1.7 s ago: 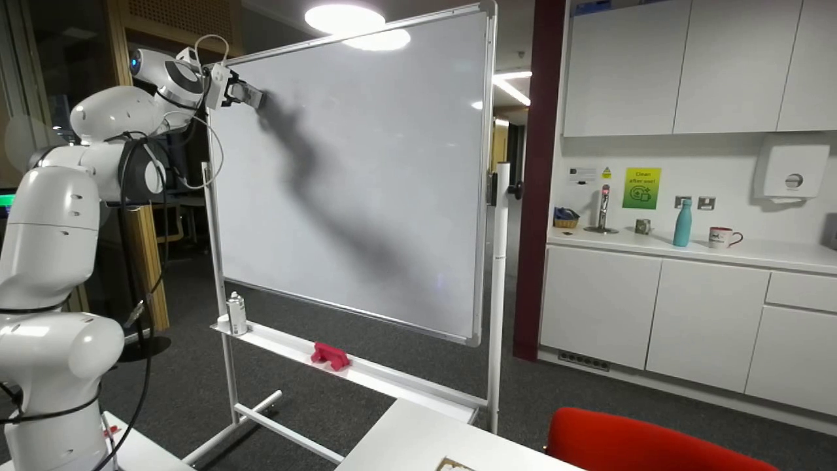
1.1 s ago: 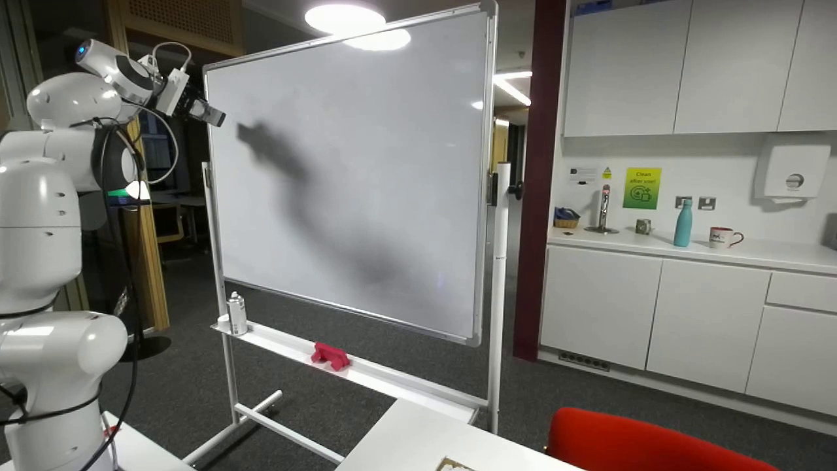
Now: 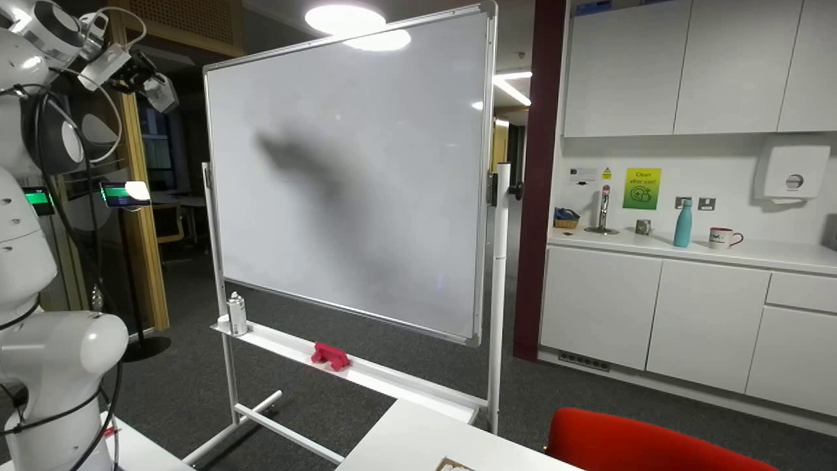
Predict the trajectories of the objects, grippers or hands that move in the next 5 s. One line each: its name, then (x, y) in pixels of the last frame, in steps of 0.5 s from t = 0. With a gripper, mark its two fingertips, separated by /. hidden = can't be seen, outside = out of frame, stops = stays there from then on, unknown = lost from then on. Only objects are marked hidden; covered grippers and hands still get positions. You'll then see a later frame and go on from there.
grey whiteboard eraser: (162, 93) (165, 89) (178, 107) (193, 127) (212, 141) (226, 144) (232, 149) (245, 167) (252, 185) (269, 201) (291, 215)
gripper: (166, 83)/(154, 94) (171, 80)/(158, 89) (181, 89)/(169, 97) (195, 120)/(184, 126) (220, 136)/(211, 142) (230, 137)/(221, 142) (235, 141)/(226, 146) (251, 160)/(243, 164) (257, 184)/(253, 184) (256, 186)/(252, 185) (278, 196)/(276, 195)

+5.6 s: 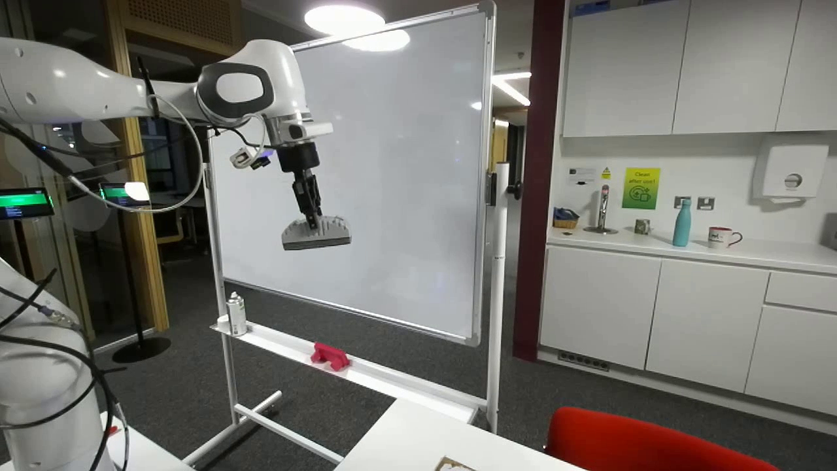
grey whiteboard eraser: (316, 233) (326, 243) (342, 256) (375, 279) (389, 296) (408, 333) (424, 372) (422, 389) (420, 406) (414, 424) (411, 435)
gripper: (317, 230)/(320, 224) (322, 232)/(325, 226) (343, 256)/(347, 250) (380, 283)/(383, 275) (382, 284)/(385, 277) (416, 348)/(418, 338) (426, 368)/(428, 358) (417, 387)/(421, 374) (419, 410)/(424, 396) (415, 421)/(420, 407) (409, 441)/(413, 427)

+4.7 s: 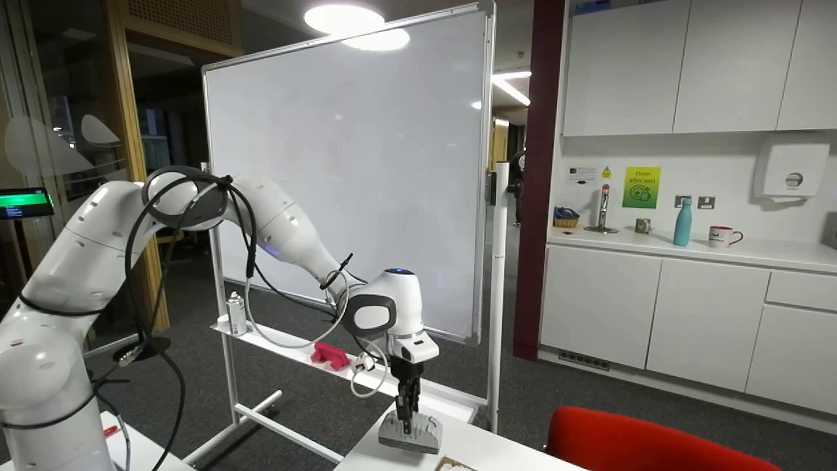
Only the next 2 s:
gripper: (410, 433)/(415, 419) (412, 444)/(416, 429) (417, 448)/(421, 425) (412, 447)/(413, 424) (388, 435)/(386, 414)

